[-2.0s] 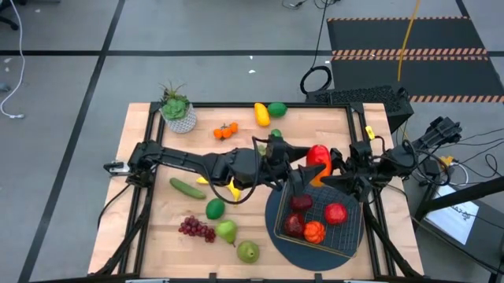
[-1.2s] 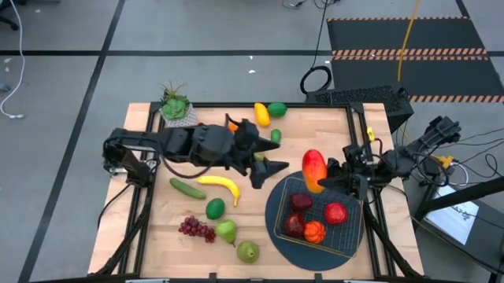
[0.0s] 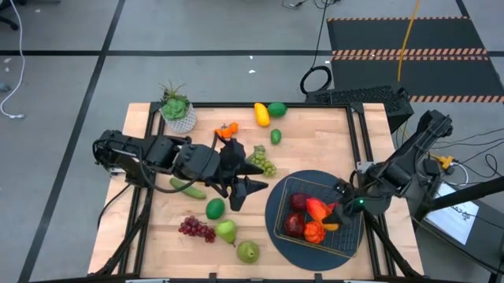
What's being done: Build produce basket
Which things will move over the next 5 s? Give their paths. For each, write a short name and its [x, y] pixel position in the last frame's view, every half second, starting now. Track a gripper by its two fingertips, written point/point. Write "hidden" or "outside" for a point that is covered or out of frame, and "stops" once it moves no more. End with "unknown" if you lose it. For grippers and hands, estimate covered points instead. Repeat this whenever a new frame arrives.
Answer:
red-orange mango: [322, 214] [330, 226] [332, 230] [332, 235] stops
robot's left gripper: [265, 172]/[269, 185] [274, 181]/[279, 193] [274, 187]/[278, 199] [273, 192]/[277, 204] [269, 193]/[272, 205] [267, 173]/[272, 183] [264, 181]/[271, 190] [261, 217]/[267, 233] [258, 243]/[262, 257] [256, 252]/[257, 261] [252, 248]/[253, 257]
robot's right gripper: [323, 222]/[327, 218] [330, 234]/[338, 228] [331, 239]/[340, 233] [329, 244]/[338, 239] [315, 231]/[317, 229] [313, 211]/[311, 206] [326, 200]/[322, 191] stops

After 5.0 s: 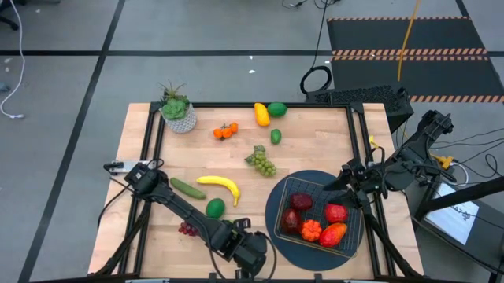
olive green pear: hidden hidden hidden hidden hidden hidden hidden [267, 243] [275, 212] [282, 185] [297, 168]
robot's left gripper: [252, 248]/[253, 257] [253, 248]/[253, 257] [253, 252]/[253, 257] [254, 250]/[254, 259] [251, 252]/[251, 259] [252, 252]/[251, 258] [253, 252]/[253, 253] [268, 238]/[268, 239] [272, 204]/[272, 205] [279, 178]/[279, 179] [288, 161]/[288, 161]
robot's right gripper: [328, 201]/[324, 190] [328, 202]/[324, 190] [328, 202]/[324, 190] [328, 202]/[324, 190] [328, 202]/[324, 190] [328, 202]/[324, 190] [328, 202]/[324, 190] [328, 201]/[324, 189] [325, 194]/[323, 182] [325, 193]/[323, 182] [327, 185]/[326, 183]

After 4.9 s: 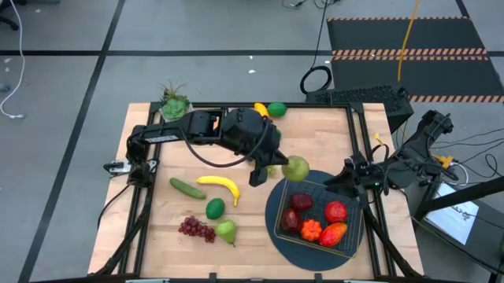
olive green pear: [295, 168] [306, 169] [313, 186] [318, 200] [318, 207] stops
robot's left gripper: [288, 162]/[287, 162] [302, 164]/[302, 165] [311, 182]/[311, 183] [318, 193]/[318, 194] [317, 202]/[316, 203] [317, 200]/[316, 206] [304, 175]/[306, 184] [256, 165]/[260, 174] [244, 171]/[248, 180] [238, 193]/[243, 201] [227, 214]/[230, 224]
robot's right gripper: [326, 188]/[325, 184] [331, 170]/[331, 170] [339, 162]/[339, 162] [339, 163]/[339, 163] [338, 163]/[338, 163] [338, 163]/[338, 163] [337, 165]/[337, 165] [336, 158]/[336, 158] [335, 151]/[335, 151] [334, 145]/[334, 145] [317, 156]/[317, 156]

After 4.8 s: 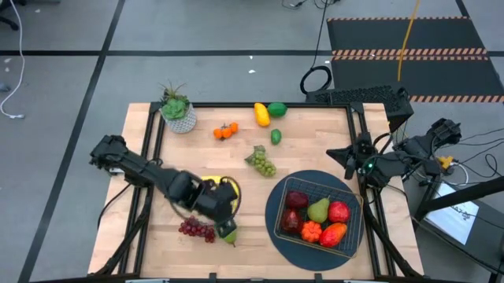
robot's left gripper: [230, 207]/[234, 216] [223, 212]/[224, 223] [220, 200]/[222, 211] [226, 204]/[227, 214] [227, 210]/[227, 220] [223, 215]/[224, 226] [219, 219]/[220, 230] [216, 213]/[218, 224] [220, 204]/[223, 215] [219, 204]/[222, 214] [218, 196]/[222, 206]
robot's right gripper: [326, 152]/[326, 152] [301, 164]/[301, 164] [287, 170]/[288, 170] [290, 162]/[290, 162] [281, 171]/[281, 171] [270, 184]/[271, 182] [242, 227]/[244, 217] [233, 243]/[235, 235] [235, 237]/[236, 225] [231, 234]/[228, 215] [226, 238]/[222, 218]

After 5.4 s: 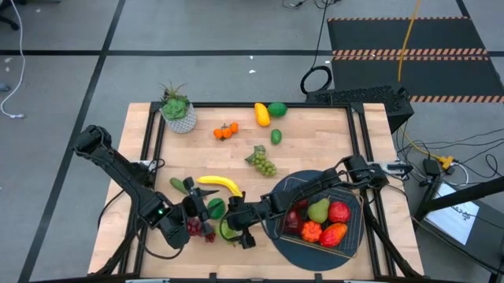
light green pear: [229, 231] [228, 229] [228, 229] [229, 230] [232, 232] [243, 229] [258, 216] [287, 208] [308, 206] [316, 202] [320, 199]
robot's right gripper: [227, 238]/[222, 219] [226, 235]/[222, 218] [225, 233]/[223, 220] [226, 233]/[224, 221] [230, 237]/[227, 224] [240, 235]/[237, 222] [258, 220]/[256, 206] [286, 212]/[284, 197] [309, 209]/[310, 196] [310, 203]/[315, 193] [315, 201]/[321, 190]

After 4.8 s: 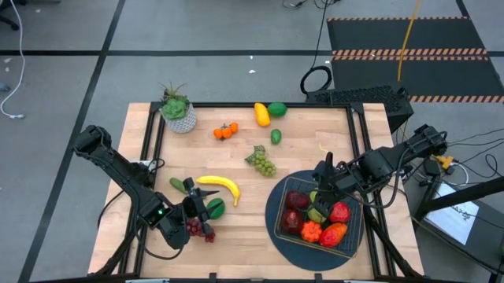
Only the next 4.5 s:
light green pear: [320, 200] [318, 199] [315, 200] [304, 210] stops
robot's left gripper: [220, 192]/[223, 202] [220, 192]/[223, 202] [220, 192]/[223, 202] [220, 192]/[223, 202] [220, 192]/[223, 202] [220, 192]/[224, 202] [223, 192]/[227, 202] [226, 186]/[230, 196] [229, 176]/[233, 189] [217, 171]/[220, 184]
robot's right gripper: [316, 200]/[323, 190] [315, 203]/[318, 190] [314, 205]/[313, 192] [302, 212]/[302, 200] [303, 216]/[303, 199] [289, 224]/[289, 208] [284, 225]/[286, 208] [285, 227]/[286, 210] [292, 238]/[290, 221] [298, 234]/[295, 217]

